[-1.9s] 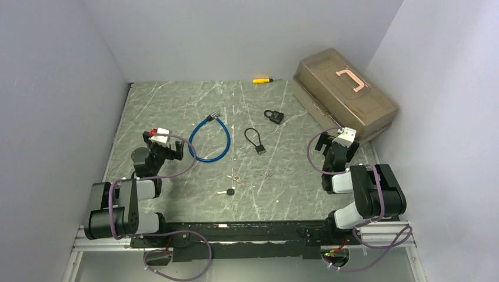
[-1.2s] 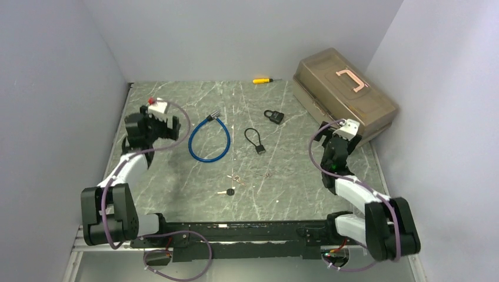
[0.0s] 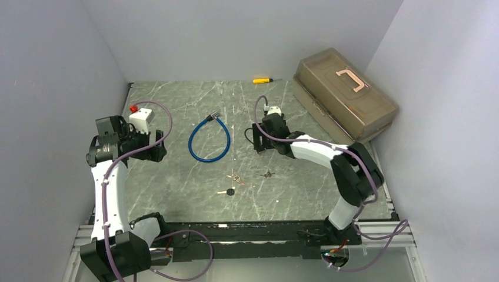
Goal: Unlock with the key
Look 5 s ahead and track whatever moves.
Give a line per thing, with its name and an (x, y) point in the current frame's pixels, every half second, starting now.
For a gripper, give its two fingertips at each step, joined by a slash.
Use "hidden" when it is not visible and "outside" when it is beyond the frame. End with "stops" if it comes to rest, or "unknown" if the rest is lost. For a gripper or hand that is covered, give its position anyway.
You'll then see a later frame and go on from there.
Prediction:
blue cable lock: (210, 138) (210, 138) (210, 138) (210, 138) (209, 139) (206, 146) (204, 150) stops
black padlock: (274, 117) (273, 117) (273, 117) (261, 132) (255, 148) (261, 151) hidden (265, 150) stops
small black cable-loop padlock: (255, 141) (255, 141) (255, 141) (250, 144) (246, 151) stops
robot's left gripper: (144, 147)/(165, 152) (153, 151)/(173, 159) (171, 137)/(189, 147) (178, 126)/(196, 136) (181, 142)/(196, 155) (179, 148)/(193, 163) (184, 134)/(199, 150) (172, 140)/(189, 153) (169, 145)/(186, 157) (170, 146)/(187, 158) (187, 152)/(199, 168)
robot's right gripper: (256, 142)/(274, 140) (268, 102)/(285, 103) (271, 115)/(284, 115) (265, 122)/(276, 123) (252, 147)/(263, 147) (261, 147)/(275, 147) (252, 150)/(271, 148) (235, 184)/(249, 175) (230, 181)/(240, 174) (233, 177)/(233, 176) (231, 173)/(231, 173)

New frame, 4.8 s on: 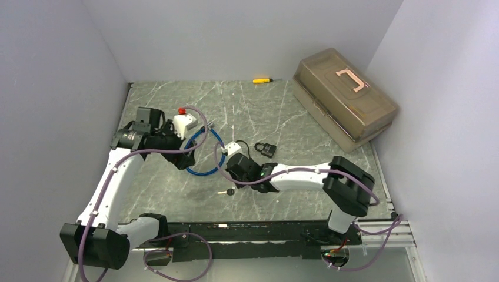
silver keys on a ring: hidden (225, 180) (223, 181) (219, 182) (217, 182) (217, 182) (216, 183) (216, 184) (215, 184) (214, 183) (218, 180)
robot's left gripper: (180, 148)/(194, 163) (197, 153)/(205, 173) (202, 161)/(203, 187) (207, 167)/(205, 187) (211, 171)/(209, 185) (210, 175)/(208, 188) (209, 181)/(209, 181) (211, 184)/(211, 184) (211, 184)/(211, 184) (211, 183)/(211, 183) (211, 178)/(211, 182)
robot's right gripper: (235, 177)/(235, 177) (228, 170)/(228, 170) (222, 176)/(223, 176) (217, 177)/(217, 177) (218, 179)/(218, 179) (217, 178)/(217, 177) (215, 182)/(218, 174) (219, 181)/(223, 163) (215, 185)/(217, 173) (213, 184)/(215, 175) (216, 178)/(216, 177)

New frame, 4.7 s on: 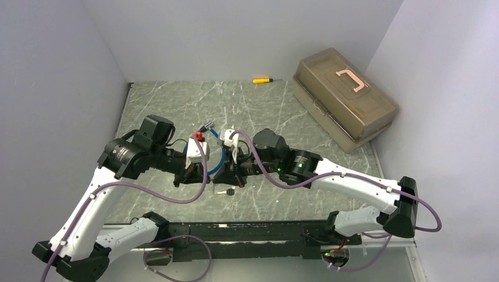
blue cable lock: (204, 150) (204, 150) (204, 150) (204, 150) (204, 150) (204, 150) (201, 156) (197, 161) (192, 166) (192, 172) (191, 172)
silver keys on a ring: (214, 183) (223, 176) (232, 170) (235, 167) (235, 167) (235, 162) (239, 158) (243, 155) (243, 149) (229, 174) (225, 175)
robot's left gripper: (210, 181)/(210, 181) (209, 169)/(209, 186) (184, 144)/(197, 151) (190, 130)/(202, 136) (191, 136)/(201, 143) (194, 136)/(201, 141) (197, 142)/(197, 142) (195, 136)/(195, 136) (192, 144)/(192, 144) (189, 153)/(189, 153) (189, 152)/(189, 152)
robot's right gripper: (213, 179)/(214, 179) (221, 175)/(221, 175) (238, 165)/(238, 165) (238, 165)/(239, 164) (238, 165)/(238, 165) (238, 161)/(238, 160) (239, 157)/(239, 157) (245, 147)/(245, 147) (244, 144)/(244, 144) (231, 169)/(231, 169) (228, 172)/(228, 171)

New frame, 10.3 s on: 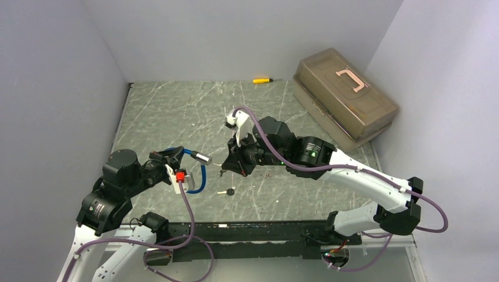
robot's right gripper: (223, 165)/(223, 165) (221, 165)/(221, 164) (221, 164)/(221, 164) (221, 164)/(221, 163) (223, 165)/(223, 164) (223, 165)/(223, 165) (222, 166)/(222, 166) (221, 166)/(221, 165) (220, 166)/(220, 165) (217, 166)/(217, 166) (213, 166)/(213, 166)

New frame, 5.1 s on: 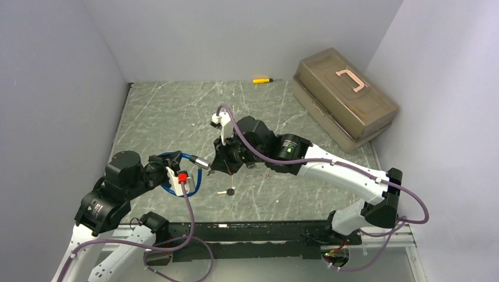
blue cable lock: (182, 173) (184, 177) (187, 180) (188, 181) (190, 182) (199, 189) (196, 194) (193, 197) (193, 195) (193, 189) (192, 184)
silver keys on a ring: (210, 171) (212, 178) (213, 180) (215, 179) (217, 178) hidden hidden hidden hidden (226, 171) hidden
robot's left gripper: (182, 155)/(182, 155) (185, 158)/(185, 158) (188, 160)/(188, 160) (188, 159)/(188, 159) (187, 152)/(189, 164) (196, 162)/(199, 184) (202, 177)/(202, 196) (202, 189)/(202, 192) (201, 188)/(201, 190) (202, 180)/(202, 182) (201, 173)/(202, 175)
robot's right gripper: (212, 166)/(212, 166) (209, 173)/(214, 167) (210, 173)/(219, 159) (205, 174)/(212, 162) (207, 171)/(209, 166) (213, 178)/(215, 173) (214, 188)/(216, 181) (212, 189)/(213, 182) (217, 177)/(224, 157) (234, 149)/(234, 149) (226, 150)/(226, 150)

